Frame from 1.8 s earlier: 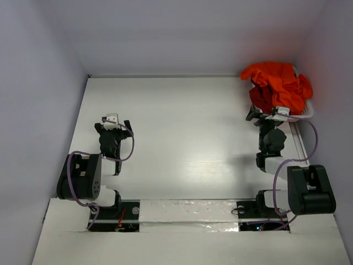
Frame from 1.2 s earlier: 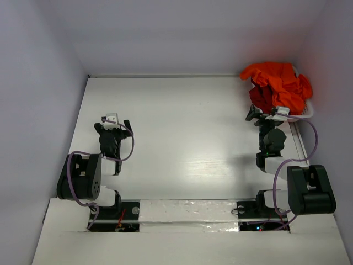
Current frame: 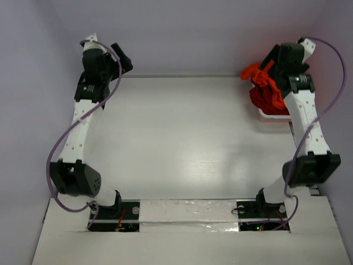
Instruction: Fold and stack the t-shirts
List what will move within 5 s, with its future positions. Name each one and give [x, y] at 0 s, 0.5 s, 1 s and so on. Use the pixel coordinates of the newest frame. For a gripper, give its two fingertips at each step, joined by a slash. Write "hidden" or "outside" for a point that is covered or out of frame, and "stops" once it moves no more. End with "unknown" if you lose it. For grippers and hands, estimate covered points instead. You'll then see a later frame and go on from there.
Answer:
orange t-shirt: [281, 84] [281, 84] [281, 84] [281, 85] [280, 85] [278, 85] [256, 83] [211, 131] [188, 166] [212, 149] [237, 132]
robot's left gripper: [111, 70]/[130, 60] [135, 92]/[155, 86] [131, 99]/[152, 94] [131, 104]/[152, 99] [132, 104]/[153, 99] [134, 108]/[154, 103] [140, 127]/[159, 122] [147, 135]/[165, 129] [142, 126]/[161, 119] stops
robot's right gripper: [267, 65]/[285, 77] [251, 75]/[268, 82] [258, 69]/[270, 75] [258, 74]/[264, 77] [259, 74]/[261, 75] [257, 74]/[257, 74] [223, 48]/[223, 48] [236, 58]/[236, 58] [190, 77]/[190, 77] [204, 67]/[204, 67] [283, 51]/[283, 51]

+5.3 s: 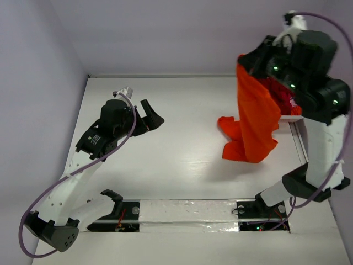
orange t-shirt: [253, 120] [219, 135] [193, 142] [189, 144] stops
robot's left gripper: [145, 126]/[164, 120] [147, 121]/[165, 115] [147, 128]/[165, 122] [140, 134]/[158, 126] [138, 143]/[156, 135] [146, 136]/[164, 128] [168, 129]/[183, 122] [165, 131]/[178, 123] [137, 163]/[152, 153] [141, 152]/[154, 142] [142, 152]/[153, 143]
robot's right gripper: [239, 57]/[239, 57] [161, 108]/[161, 108] [151, 114]/[151, 114] [149, 128]/[149, 128] [148, 126]/[150, 126] [157, 133]/[172, 128] [178, 120]/[195, 119] [179, 118]/[197, 117] [199, 101]/[217, 104] [201, 103]/[218, 106] [201, 103]/[219, 107]

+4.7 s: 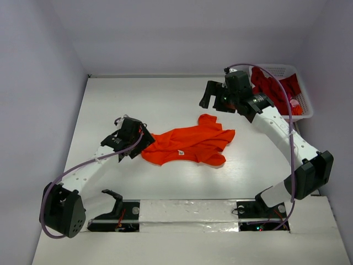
orange t-shirt: [189, 144] [189, 144] [189, 144] [189, 144] [189, 144] [189, 144] [189, 144] [189, 144] [188, 143] [181, 141] [164, 139]
robot's left gripper: [141, 151]/[154, 141] [143, 152]/[154, 143] [144, 150]/[153, 142] [143, 152]/[153, 144] [144, 151]/[151, 146] [142, 150]/[148, 145] [142, 150]/[148, 145] [144, 149]/[147, 147] [144, 146]/[145, 146] [141, 123]/[141, 122] [129, 112]/[130, 111]
robot's right gripper: [201, 102]/[219, 106] [201, 103]/[219, 107] [201, 105]/[219, 108] [201, 105]/[219, 108] [201, 105]/[218, 108] [201, 105]/[218, 108] [200, 105]/[218, 108] [200, 107]/[217, 110] [201, 105]/[218, 109] [218, 106]/[235, 113] [220, 110]/[236, 118]

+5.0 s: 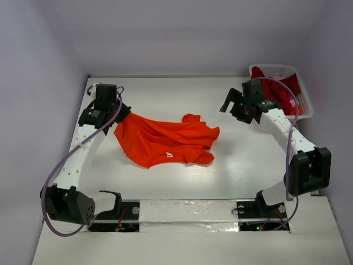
orange t-shirt: [164, 139] [168, 131] [167, 115] [171, 101] [201, 118] [202, 138] [174, 131] stops
robot's left gripper: [129, 112]/[130, 111] [140, 90]/[141, 89] [153, 56]/[154, 55] [172, 40]/[172, 40] [226, 69]/[225, 69] [176, 47]/[177, 47] [186, 76]/[187, 76] [180, 70]/[181, 70] [177, 70]/[178, 70] stops
robot's right gripper: [220, 110]/[236, 118] [216, 111]/[231, 118] [214, 110]/[229, 117] [216, 106]/[232, 113] [215, 115]/[230, 121] [217, 113]/[232, 119] [215, 113]/[230, 120] [189, 148]/[203, 148] [177, 142]/[191, 143] [180, 135]/[194, 138] [181, 137]/[195, 141]

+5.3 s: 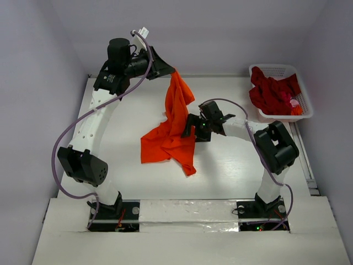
robot's right gripper: [181, 137]/[194, 141] [180, 138]/[192, 142] [178, 139]/[190, 142] [177, 131]/[189, 134] [178, 136]/[190, 139] [178, 141]/[189, 144] stops

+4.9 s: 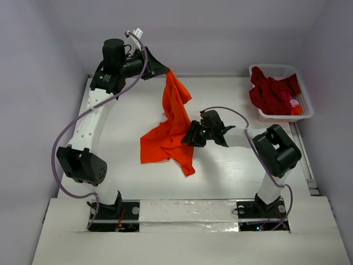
orange t-shirt: [171, 130] [171, 130] [171, 130] [171, 130] [171, 129] [171, 129] [171, 128] [179, 112] [178, 99] [178, 86] [185, 116]
robot's left gripper: [169, 70]/[170, 69] [167, 70]/[168, 70] [167, 70]/[167, 70] [167, 70]/[167, 70] [165, 70]/[166, 70] [163, 70]/[163, 70] [153, 70]/[154, 70] [130, 63]/[131, 62] [128, 56]/[129, 55] [128, 37]/[129, 36] [124, 55]/[125, 54]
robot's right gripper: [181, 141]/[187, 144] [181, 142]/[187, 145] [184, 143]/[188, 145] [186, 142]/[189, 145] [187, 144]/[188, 144] [189, 142]/[189, 142] [200, 111]/[200, 111] [245, 87]/[245, 87] [255, 61]/[255, 61] [256, 46]/[256, 46] [272, 69]/[272, 69]

